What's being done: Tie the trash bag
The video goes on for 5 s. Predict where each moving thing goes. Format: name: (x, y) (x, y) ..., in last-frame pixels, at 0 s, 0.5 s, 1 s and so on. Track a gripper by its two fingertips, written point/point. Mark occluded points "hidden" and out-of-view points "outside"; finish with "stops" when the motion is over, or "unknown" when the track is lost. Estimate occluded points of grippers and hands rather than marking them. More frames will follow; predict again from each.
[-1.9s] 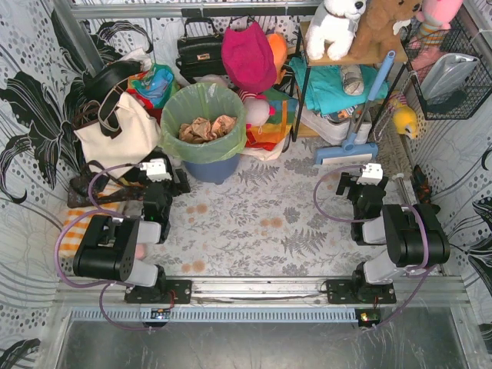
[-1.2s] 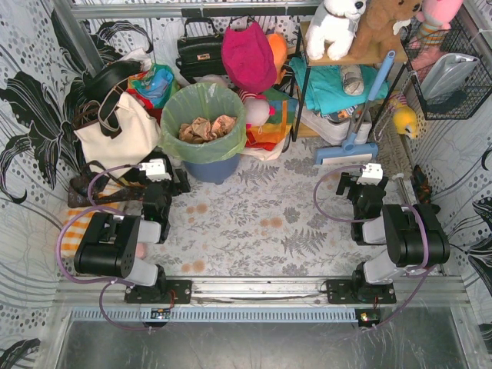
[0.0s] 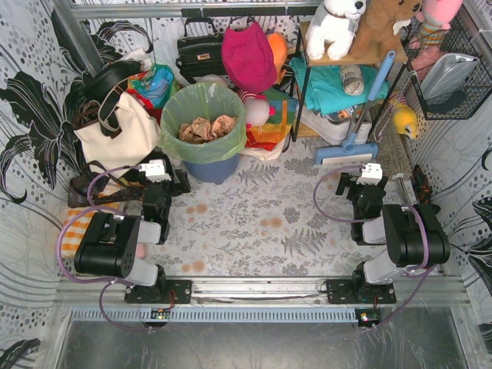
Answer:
robot's left gripper: (159, 173)/(183, 170) (159, 173)/(184, 172) (155, 174)/(181, 169) (140, 170)/(166, 158) (142, 178)/(169, 168) (139, 178)/(166, 168) (138, 176)/(165, 165) (139, 128)/(168, 114) (144, 125)/(170, 114) (151, 122)/(165, 117) (157, 124)/(165, 121)
robot's right gripper: (344, 176)/(369, 178) (346, 173)/(372, 176) (347, 159)/(374, 164) (339, 152)/(361, 163) (312, 142)/(330, 153) (266, 133)/(282, 143) (242, 118)/(254, 125) (238, 107)/(248, 113) (238, 105)/(250, 107) (240, 110)/(250, 111) (238, 113)/(246, 114)

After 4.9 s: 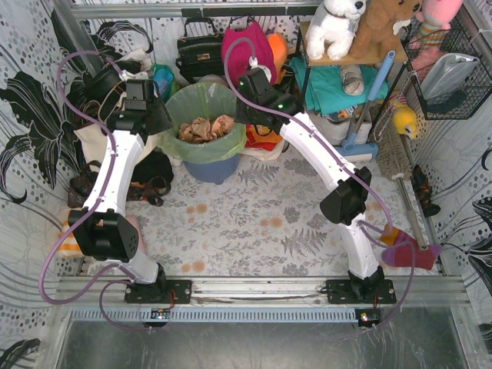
green trash bag holding crumpled paper: (203, 124) (203, 125) (204, 127) (247, 152) (275, 193) (275, 198) (274, 202) (272, 215) (273, 219) (273, 219) (271, 210)
blue trash bin: (205, 132) (205, 132) (205, 131) (247, 153) (275, 193) (275, 198) (274, 202) (272, 218) (273, 221) (273, 221) (271, 213)
robot's left gripper: (156, 125)/(166, 121) (160, 123)/(162, 122) (164, 128)/(164, 128) (204, 159)/(204, 159) (233, 204)/(233, 204) (236, 212)/(236, 212) (230, 215)/(234, 215) (224, 204)/(241, 203) (224, 204)/(242, 204) (223, 211)/(235, 211) (229, 198)/(232, 198)
robot's right gripper: (238, 113)/(246, 114) (240, 113)/(242, 113) (244, 120)/(244, 121) (284, 150)/(284, 150) (314, 198)/(315, 198) (319, 208)/(320, 208) (315, 206)/(316, 206) (304, 182)/(320, 185) (306, 182)/(322, 185) (315, 201)/(325, 202) (315, 199)/(316, 199)

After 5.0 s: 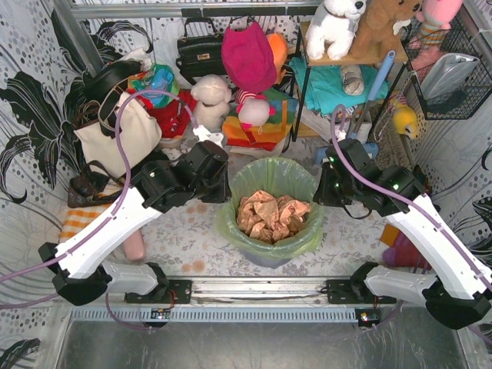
green trash bag holding crumpled paper: (271, 210) (265, 202) stops
blue trash bin: (271, 213) (265, 205) stops
robot's left gripper: (228, 195)/(231, 195) (219, 180)/(233, 180) (182, 183)/(202, 177) (193, 206)/(210, 197) (210, 218)/(223, 212) (206, 224)/(219, 217) (195, 205)/(207, 200) (202, 218)/(215, 211) stops
robot's right gripper: (314, 199)/(315, 199) (302, 190)/(309, 191) (306, 185)/(320, 187) (313, 181)/(326, 184) (315, 183)/(328, 186) (315, 186)/(327, 189) (315, 187)/(328, 190) (326, 207)/(339, 211) (303, 224)/(312, 228) (312, 227)/(316, 229) (320, 231)/(326, 233)

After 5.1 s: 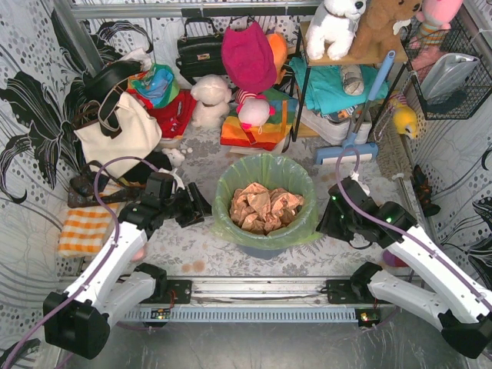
green trash bag holding crumpled paper: (266, 203) (265, 202) (267, 200) (263, 196) (261, 195) (261, 195) (260, 195) (260, 195) (262, 196) stops
robot's left gripper: (203, 219)/(217, 212) (203, 218)/(217, 211) (199, 221)/(213, 214) (202, 225)/(215, 217) (211, 230)/(222, 222) (218, 228)/(225, 223) (227, 223)/(227, 223) (212, 222)/(212, 222) (197, 226)/(207, 222) (214, 221)/(226, 215) (223, 224)/(228, 221)
robot's right gripper: (318, 229)/(326, 232) (314, 227)/(314, 227) (308, 209)/(308, 209) (302, 191)/(302, 191) (299, 189)/(299, 189) (298, 190)/(298, 190) (299, 190)/(299, 190) (307, 193)/(307, 193) (311, 204)/(311, 204) (308, 204)/(308, 204) (303, 202)/(303, 202)

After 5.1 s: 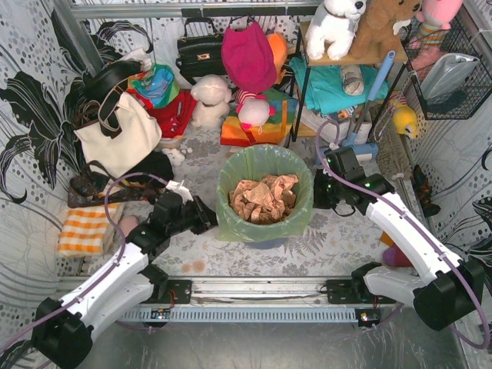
robot's left gripper: (225, 221)/(226, 220) (207, 214)/(207, 214) (204, 224)/(207, 223) (209, 214)/(221, 208) (218, 211)/(226, 208) (220, 211)/(220, 211) (216, 209)/(216, 209) (213, 201)/(213, 201) (216, 191)/(216, 191) (216, 174)/(216, 174) (216, 178)/(216, 178)
robot's right gripper: (302, 202)/(302, 202) (303, 204)/(303, 204) (306, 205)/(306, 205) (306, 205)/(306, 205) (308, 206)/(308, 206) (315, 212)/(315, 212) (317, 213)/(317, 213) (320, 201)/(320, 201) (310, 185)/(310, 185) (302, 166)/(302, 166) (311, 184)/(320, 187)

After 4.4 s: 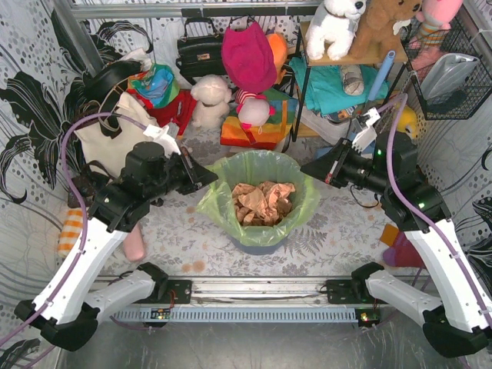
green trash bag holding crumpled paper: (260, 198) (259, 199) (259, 199) (258, 200) (259, 203) (258, 202) (256, 197) (255, 193) (254, 190) stops
robot's left gripper: (216, 176)/(216, 176) (216, 176)/(216, 176) (215, 186)/(215, 186) (213, 191)/(213, 191) (212, 195)/(212, 195) (213, 188)/(213, 188) (222, 166)/(222, 166) (228, 147)/(228, 147) (237, 131)/(237, 131) (240, 136)/(240, 136) (223, 163)/(223, 163)
robot's right gripper: (302, 167)/(302, 167) (311, 180)/(316, 182) (306, 200)/(315, 204) (309, 202)/(309, 202) (309, 211)/(309, 211) (303, 184)/(303, 184) (297, 152)/(297, 152) (290, 137)/(290, 137) (277, 128)/(277, 128) (283, 130)/(283, 130) (297, 178)/(297, 178)

